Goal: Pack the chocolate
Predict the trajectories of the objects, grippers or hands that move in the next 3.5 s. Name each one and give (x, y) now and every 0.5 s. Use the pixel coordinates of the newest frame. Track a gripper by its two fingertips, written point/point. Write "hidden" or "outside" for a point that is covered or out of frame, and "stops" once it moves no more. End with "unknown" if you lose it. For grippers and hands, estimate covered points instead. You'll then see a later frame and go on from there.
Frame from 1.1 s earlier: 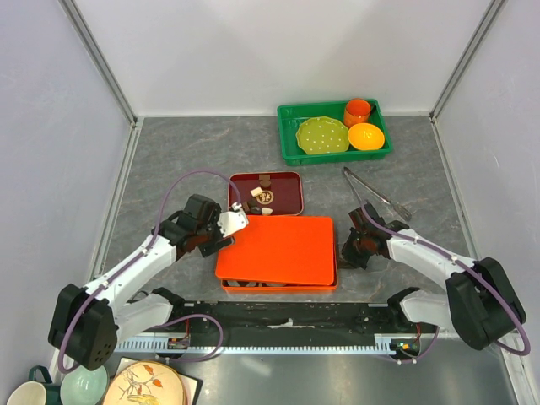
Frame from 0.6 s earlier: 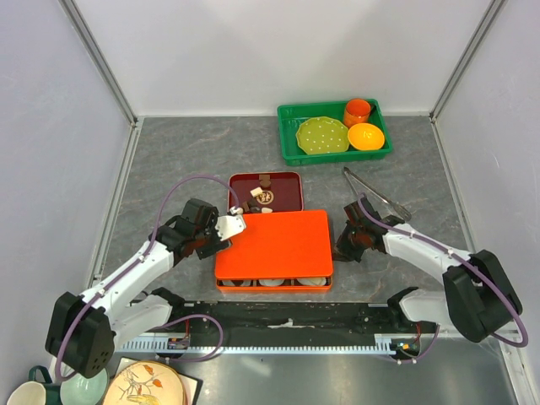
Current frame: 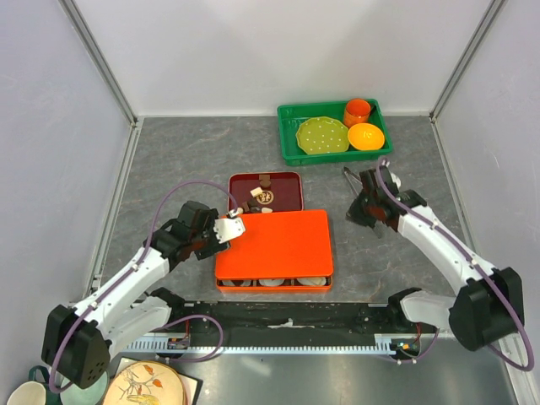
robot's left gripper: (204, 225)/(212, 245) (198, 211)/(210, 234) (198, 217)/(210, 240) (198, 216)/(210, 240) (198, 215)/(210, 238) (195, 215)/(207, 237) stops
robot's right gripper: (348, 218)/(348, 218) (297, 175)/(297, 175) (283, 197)/(283, 197) (279, 209)/(279, 209) (279, 214)/(279, 214) (253, 200)/(253, 200) (241, 215)/(241, 215) (244, 216)/(244, 216)

